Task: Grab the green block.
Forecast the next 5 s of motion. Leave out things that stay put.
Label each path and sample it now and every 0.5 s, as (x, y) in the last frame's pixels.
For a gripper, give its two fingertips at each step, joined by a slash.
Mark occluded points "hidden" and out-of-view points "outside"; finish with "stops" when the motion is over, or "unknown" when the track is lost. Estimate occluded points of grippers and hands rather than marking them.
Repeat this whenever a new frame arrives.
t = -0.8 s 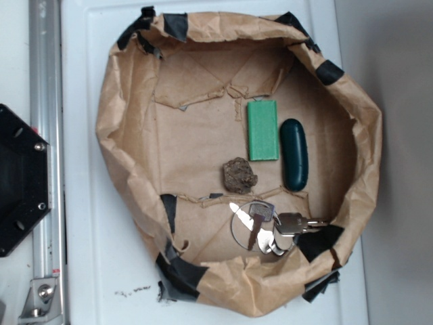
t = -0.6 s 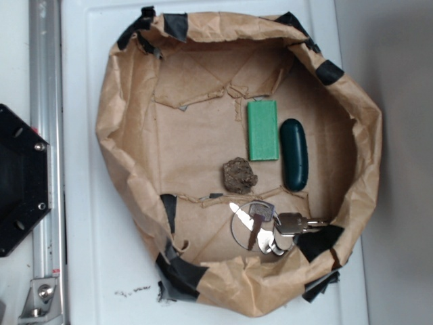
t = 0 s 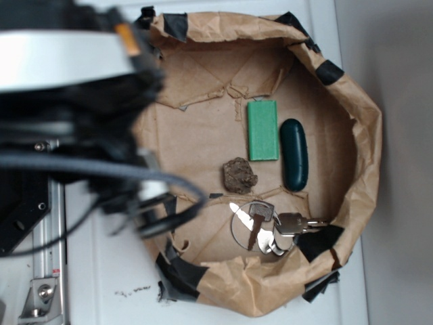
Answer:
green block: (262, 130) (262, 130) (262, 130) (263, 131) hidden (244, 129) stops
dark green plastic pickle: (294, 154) (294, 154) (294, 154) (305, 153) (290, 173) (285, 160) (278, 142) (275, 137) (275, 137) (279, 141) (287, 150)
brown rock: (239, 175) (239, 175) (239, 175) (239, 175) (237, 177) hidden (229, 172) stops
black robot gripper: (112, 186)/(95, 125) (209, 154)/(202, 97) (260, 142)/(251, 87) (298, 139)/(286, 87) (285, 157)/(269, 105) (264, 181)/(248, 130) (248, 173)/(236, 121) (225, 149)/(216, 97) (219, 135)/(202, 84) (246, 134)/(227, 83) (277, 136)/(260, 85)

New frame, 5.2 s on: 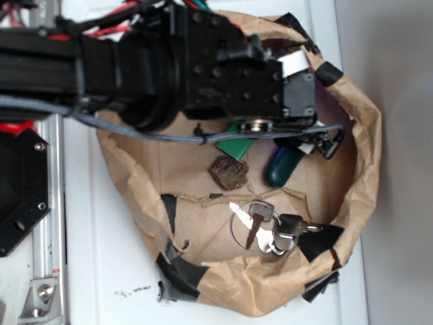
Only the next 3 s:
green block: (244, 129) (243, 128) (242, 127) (243, 127) (251, 126) stops
dark green plastic pickle: (290, 154) (282, 174) (262, 188) (261, 183) (265, 187) stops
brown rock: (229, 172) (226, 171) (214, 167) (210, 163) stops
black robot gripper: (288, 137)/(272, 85) (272, 155)/(256, 101) (235, 177)/(223, 123) (231, 159)/(218, 106) (242, 153)/(231, 99) (246, 153)/(235, 99) (249, 149)/(242, 105)

